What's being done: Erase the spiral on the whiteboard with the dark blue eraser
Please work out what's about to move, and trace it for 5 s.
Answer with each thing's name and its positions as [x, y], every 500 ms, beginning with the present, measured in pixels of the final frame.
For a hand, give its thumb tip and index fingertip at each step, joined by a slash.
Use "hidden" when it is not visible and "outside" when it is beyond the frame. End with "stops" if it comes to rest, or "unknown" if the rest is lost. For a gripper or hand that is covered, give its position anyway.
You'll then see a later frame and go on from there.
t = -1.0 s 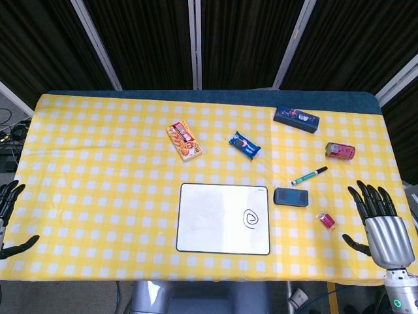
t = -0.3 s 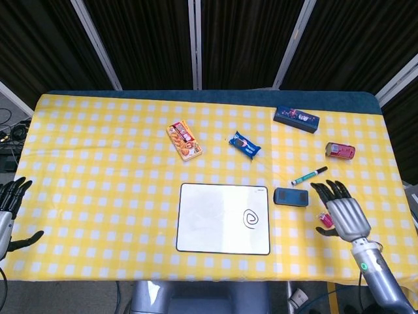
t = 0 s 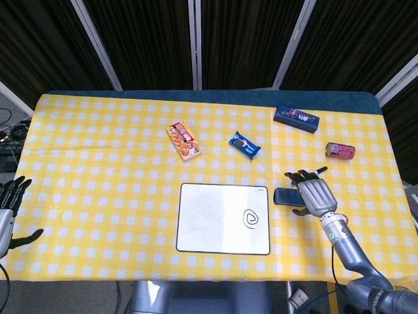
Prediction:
dark blue eraser: [291, 197] [291, 197] [291, 196] [287, 195] [265, 201] [250, 205] [250, 218] [246, 235] [253, 211] [255, 214] [252, 239]
right robot hand: [293, 211]/[285, 174] [291, 207]/[283, 179] [291, 206]/[284, 183] [287, 204]/[281, 183] [267, 211]/[258, 191] [252, 215]/[242, 194] [251, 227]/[240, 207] [250, 244]/[235, 224] [256, 221]/[245, 201] [257, 223]/[247, 203] [257, 248]/[242, 228]

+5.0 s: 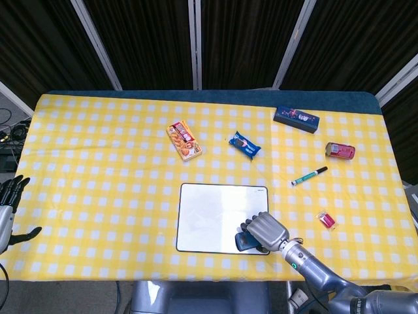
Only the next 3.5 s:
dark blue eraser: [252, 239] [254, 216] [258, 200] [261, 220] [259, 240] [278, 203] [292, 194] [295, 192]
right robot hand: [257, 248]/[242, 228] [257, 225]/[245, 205] [259, 209]/[250, 189] [265, 229]/[251, 209] [264, 249]/[248, 230] [282, 213]/[270, 192] [301, 210]/[286, 175] [318, 214]/[312, 170]

